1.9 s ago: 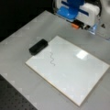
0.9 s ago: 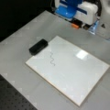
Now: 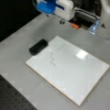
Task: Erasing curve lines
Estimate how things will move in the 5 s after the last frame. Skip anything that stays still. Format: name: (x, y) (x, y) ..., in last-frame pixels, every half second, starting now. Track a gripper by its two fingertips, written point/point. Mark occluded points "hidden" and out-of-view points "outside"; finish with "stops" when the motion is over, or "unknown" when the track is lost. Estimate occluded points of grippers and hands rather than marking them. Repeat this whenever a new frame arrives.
gripper: (49, 17)/(61, 23) (32, 16)/(44, 23) (28, 18)/(39, 24) (28, 22)/(39, 28) (27, 26)/(38, 31) (28, 28)/(38, 34) (28, 31)/(38, 36) (28, 32)/(38, 38) (29, 33)/(38, 40) (31, 36)/(39, 42) (31, 39)/(39, 45)

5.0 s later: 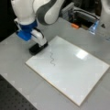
black whiteboard eraser: (38, 47) (38, 47) (38, 47) (38, 47) (38, 47) (38, 47) (38, 47) (38, 47) (39, 47) (39, 47) (38, 42)
gripper: (31, 39)/(39, 45) (32, 41)/(40, 48) (33, 43)/(41, 50) (34, 43)/(41, 49) (35, 43)/(43, 49) (37, 44)/(45, 51) (36, 43)/(44, 49) (35, 44)/(43, 50) (36, 45)/(42, 49) (37, 45)/(42, 49) (35, 40)/(40, 44)

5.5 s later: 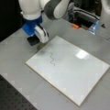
black whiteboard eraser: (38, 38) (41, 37) (44, 37) (46, 40) (49, 43) (51, 44) (52, 47) (53, 49) (53, 51) (53, 52) (54, 54)
gripper: (36, 35)/(41, 40) (39, 32)/(43, 37) (42, 35)/(46, 40) (45, 37)/(48, 42) (48, 40)/(50, 45) (51, 41)/(53, 46) (52, 45)/(54, 49) (52, 47)/(54, 51) (53, 49)/(54, 53) (53, 50)/(54, 54) (54, 52)/(55, 56)

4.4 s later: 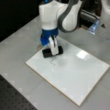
black whiteboard eraser: (53, 52) (54, 54) (54, 56) (55, 58) (56, 60) (56, 63) (57, 65) (57, 67) (58, 69) (57, 68) (53, 62)
gripper: (53, 50)/(54, 54) (53, 51)/(55, 56) (55, 53)/(56, 58) (55, 55)/(57, 59) (55, 58)/(57, 62) (55, 59)/(57, 63) (56, 61)/(58, 66) (57, 65)/(60, 69) (58, 67)/(60, 72) (57, 66)/(59, 71) (52, 60)/(54, 65)

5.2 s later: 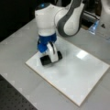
black whiteboard eraser: (51, 58) (49, 50) (43, 44) (41, 43) (39, 45) (38, 46) (38, 47) (39, 47) stops
gripper: (51, 56)/(53, 61) (48, 47)/(51, 52) (41, 42)/(47, 46) (39, 40)/(45, 44) (38, 42)/(43, 45) (35, 43)/(41, 46) (36, 44)/(42, 47) (37, 45)/(42, 48) (36, 45)/(44, 49) (35, 41)/(44, 46) (33, 34)/(42, 39)

